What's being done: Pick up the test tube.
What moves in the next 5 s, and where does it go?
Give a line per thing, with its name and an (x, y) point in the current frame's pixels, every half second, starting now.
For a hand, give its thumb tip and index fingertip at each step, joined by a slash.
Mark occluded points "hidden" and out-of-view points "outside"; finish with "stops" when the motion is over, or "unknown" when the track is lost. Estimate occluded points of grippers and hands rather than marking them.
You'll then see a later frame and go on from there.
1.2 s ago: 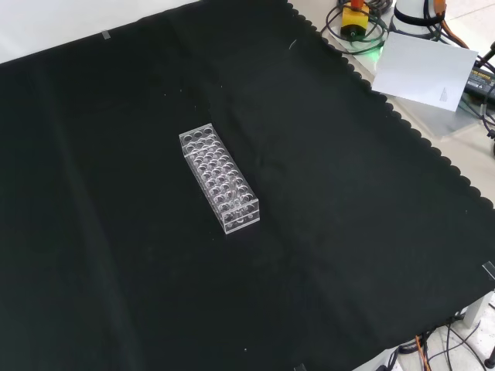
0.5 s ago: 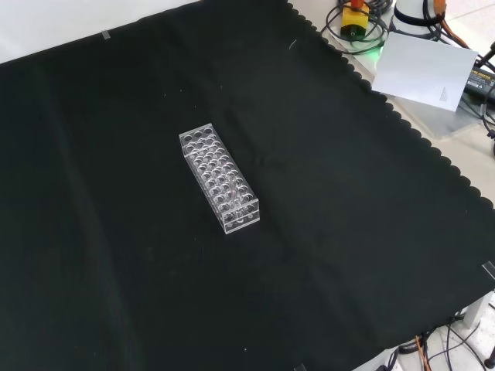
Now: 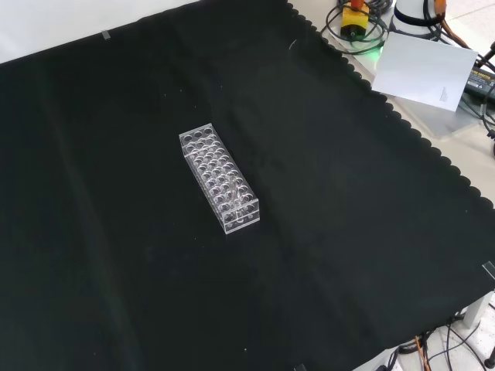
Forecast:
white five-fingered robot hand: outside outside (266, 24)/(200, 17) (264, 60)/(197, 65) (255, 93)/(194, 103) (247, 125)/(190, 142) (243, 155)/(191, 177) (252, 168)/(205, 192) (255, 174)/(210, 197) (252, 178)/(213, 197) (248, 181)/(216, 196)

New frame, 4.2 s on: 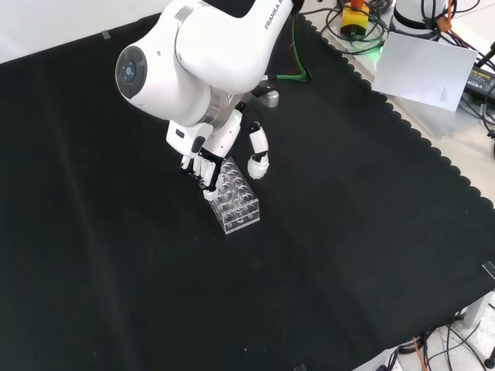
clear glass test tube: (237, 200) (237, 200) (237, 200) (237, 200) (236, 199) (235, 198) (234, 195) (233, 187) (232, 175) (230, 160) (228, 151)
white five-fingered robot hand: (254, 175)/(211, 197) (250, 179)/(214, 196) (246, 183)/(218, 196) (243, 184)/(221, 194) (240, 183)/(225, 190) (238, 182)/(226, 187) (237, 180)/(225, 186) (236, 173)/(225, 180) (235, 161)/(223, 168) (234, 145)/(221, 152) (233, 135)/(220, 141)

